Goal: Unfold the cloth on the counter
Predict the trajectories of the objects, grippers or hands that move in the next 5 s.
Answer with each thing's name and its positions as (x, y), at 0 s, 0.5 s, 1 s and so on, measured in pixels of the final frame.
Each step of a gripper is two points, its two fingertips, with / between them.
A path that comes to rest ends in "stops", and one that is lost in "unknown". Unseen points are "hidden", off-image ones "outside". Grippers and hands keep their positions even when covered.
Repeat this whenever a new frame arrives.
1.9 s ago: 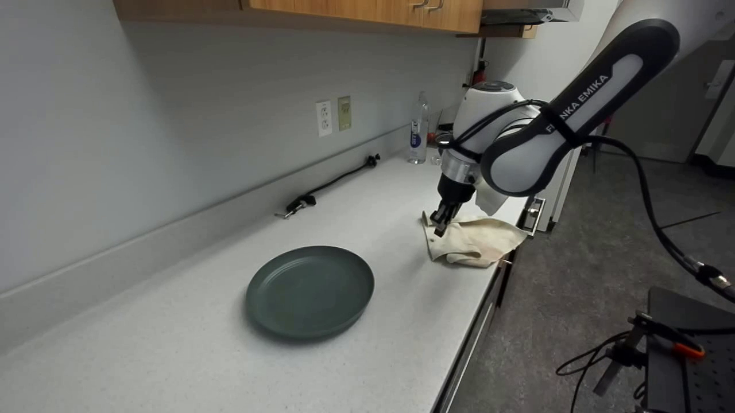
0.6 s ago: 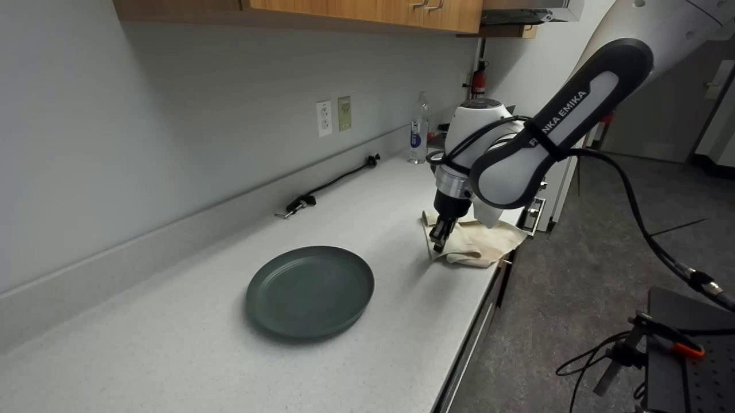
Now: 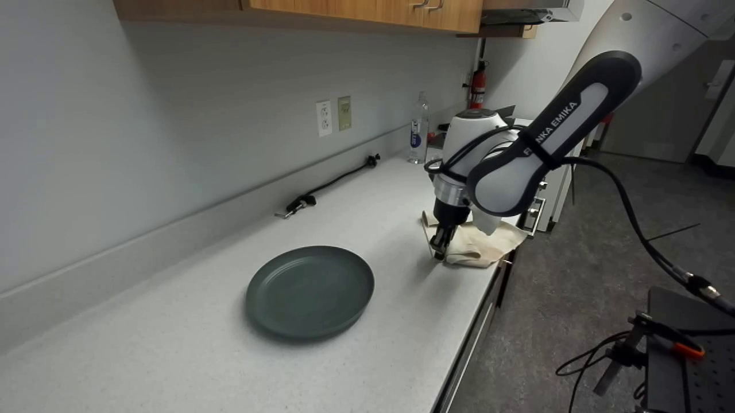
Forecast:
stained beige cloth: (472, 241) (472, 241) (472, 241) (472, 241) (472, 241) (472, 241) (469, 242) (466, 243) (460, 243) (450, 242) (443, 240)
gripper: (439, 257)/(439, 257) (420, 251)/(420, 251) (402, 242)/(402, 242) (418, 247)/(418, 247) (432, 245)/(432, 245) (442, 257)/(442, 257) (438, 257)/(438, 258) (416, 256)/(416, 256) (396, 248)/(396, 248) (379, 236)/(379, 237) (368, 225)/(368, 226)

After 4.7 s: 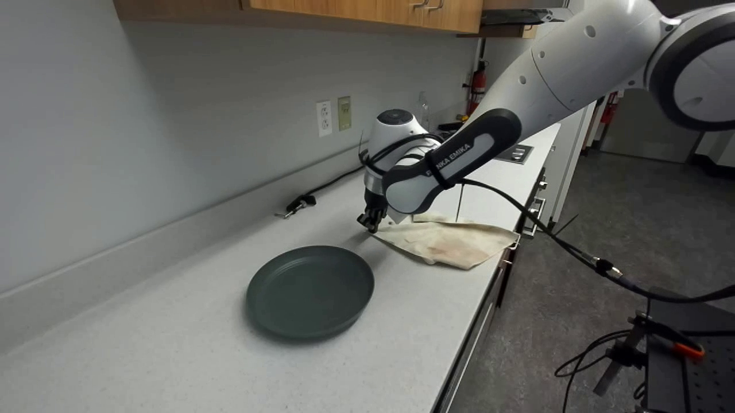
gripper: (373, 231)/(373, 231) (367, 224)/(366, 224) (375, 216)/(365, 226) (392, 199)/(377, 217) (419, 211)/(407, 231) (430, 204)/(422, 226) (434, 203)/(428, 227) (433, 204)/(428, 228) (434, 200)/(428, 224) (432, 197)/(425, 220) (434, 193)/(428, 215)

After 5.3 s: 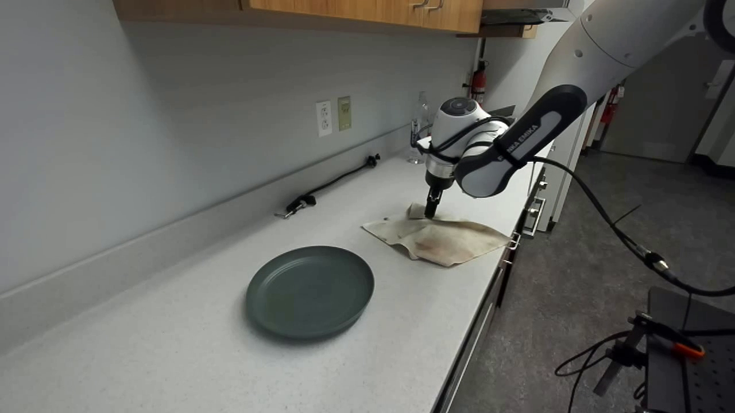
gripper: (435, 194)/(429, 216) (436, 191)/(431, 214) (428, 189)/(422, 212) (423, 187)/(416, 210) (424, 184)/(416, 207) (424, 184)/(416, 207) (424, 184)/(416, 207) (424, 184)/(416, 207) (425, 186)/(417, 209) (420, 195)/(413, 218) (421, 183)/(414, 207)

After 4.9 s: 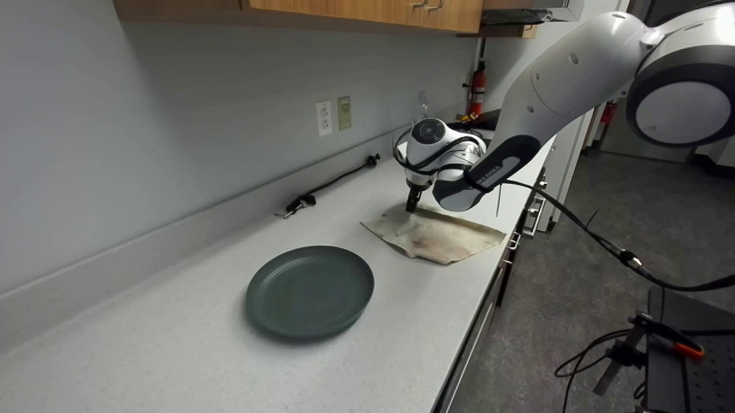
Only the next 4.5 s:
gripper: (419, 185)/(412, 209) (423, 180)/(416, 204) (422, 181)/(414, 204) (430, 170)/(419, 193) (450, 146)/(438, 168) (444, 149)/(431, 168) (448, 154)/(434, 169) (453, 167)/(439, 180) (453, 167)/(439, 180) unknown

